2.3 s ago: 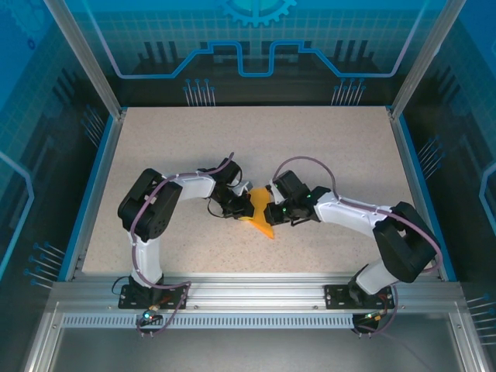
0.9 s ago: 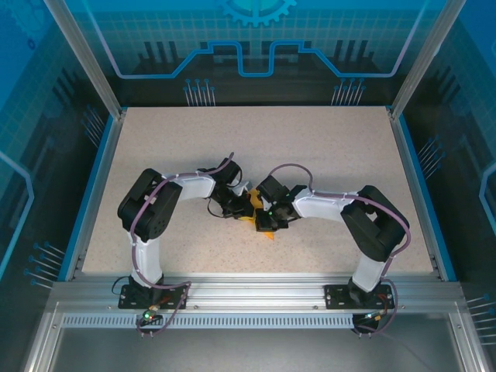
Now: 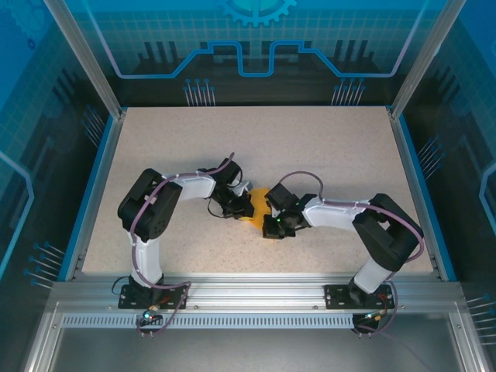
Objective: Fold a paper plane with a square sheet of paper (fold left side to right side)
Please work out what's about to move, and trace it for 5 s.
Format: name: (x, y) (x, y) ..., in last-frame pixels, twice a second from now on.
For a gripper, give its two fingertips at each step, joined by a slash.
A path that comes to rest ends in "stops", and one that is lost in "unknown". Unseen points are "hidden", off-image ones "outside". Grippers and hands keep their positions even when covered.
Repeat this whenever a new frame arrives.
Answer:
robot's left gripper: (252, 219)/(252, 219) (252, 219)/(252, 219) (252, 219)/(252, 219) (252, 219)/(252, 219) (252, 219)/(252, 219) (251, 220)/(253, 220) (256, 228)/(257, 228) (256, 228)/(257, 228) (251, 225)/(251, 225) (241, 219)/(242, 219) (229, 206)/(239, 205)
robot's right gripper: (267, 236)/(267, 236) (273, 240)/(273, 240) (269, 233)/(269, 233) (266, 217)/(266, 217) (266, 231)/(266, 231) (267, 232)/(267, 232) (267, 232)/(267, 232) (267, 232)/(267, 232) (267, 232)/(267, 232) (267, 232)/(267, 232) (259, 219)/(265, 219)

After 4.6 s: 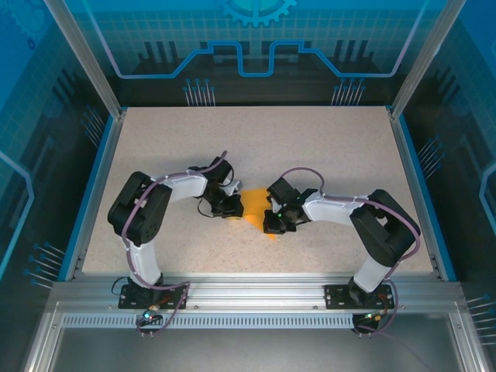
robot's left gripper: (239, 218)/(241, 217) (228, 205)/(239, 204) (227, 211)/(239, 207) (232, 219)/(244, 214) (233, 219)/(245, 213) (239, 220)/(251, 215) (244, 217)/(253, 213) (251, 211)/(255, 209) (253, 207)/(258, 205) stops
robot's right gripper: (267, 231)/(267, 231) (256, 216)/(264, 215) (253, 182)/(273, 177) (266, 201)/(281, 196) (270, 221)/(274, 219) (271, 218)/(272, 218) (274, 220)/(274, 220) (275, 216)/(283, 214) (263, 228)/(275, 221) (260, 227)/(271, 220) (264, 226)/(269, 224)

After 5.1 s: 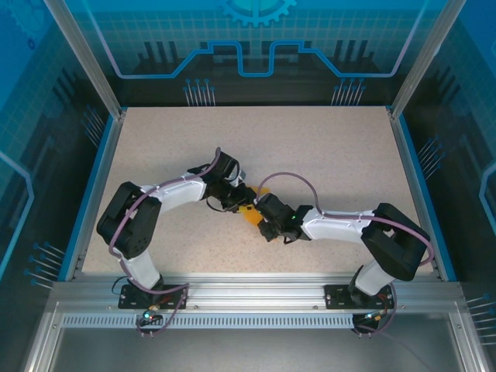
robot's left gripper: (250, 208)/(257, 205) (233, 198)/(245, 190) (233, 211)/(241, 206) (242, 216)/(251, 211) (247, 216)/(256, 211) stops

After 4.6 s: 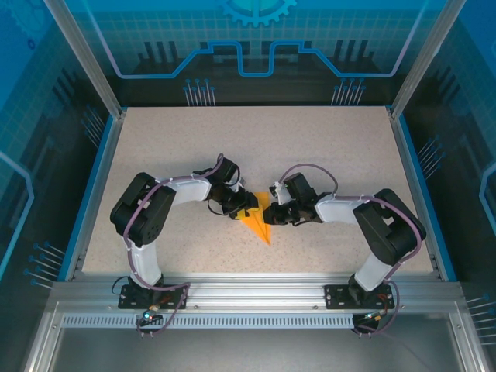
robot's left gripper: (248, 216)/(257, 211) (248, 216)/(257, 211) (248, 216)/(257, 211) (248, 216)/(257, 211) (245, 215)/(255, 210) (257, 208)/(259, 206) stops
robot's right gripper: (263, 219)/(264, 219) (265, 220)/(266, 220) (266, 220)/(267, 220) (266, 221)/(267, 221) (266, 221)/(267, 221) (266, 221)/(267, 221) (266, 221)/(267, 221) (266, 221)/(267, 221) (266, 221)/(270, 221) (265, 214)/(274, 214) (260, 226)/(264, 225)

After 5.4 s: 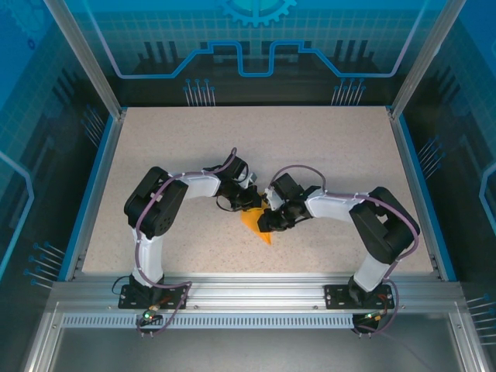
robot's right gripper: (260, 230)/(264, 230) (261, 232)/(265, 232) (265, 234)/(267, 234) (269, 239)/(271, 238) (263, 238)/(266, 238) (265, 241)/(268, 240) (267, 240)/(270, 240) (269, 236)/(275, 235) (270, 234)/(276, 234) (269, 232)/(274, 231) (264, 232)/(268, 232)

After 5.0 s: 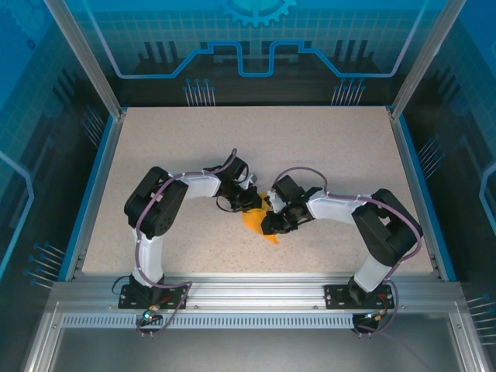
robot's left gripper: (259, 210)/(260, 209) (259, 210)/(260, 209) (253, 206)/(256, 205) (264, 220)/(265, 219) (263, 221)/(264, 221) (261, 218)/(261, 218) (246, 196)/(246, 196) (241, 191)/(242, 191) (253, 198)/(254, 198) (258, 214)/(259, 213) (258, 212)/(259, 212)
robot's right gripper: (264, 232)/(268, 232) (268, 235)/(269, 235) (269, 234)/(269, 234) (269, 234)/(269, 234) (269, 234)/(269, 234) (269, 234)/(269, 234) (269, 235)/(269, 235) (270, 235)/(270, 235) (270, 235)/(270, 235) (270, 234)/(270, 234) (275, 233)/(275, 233)

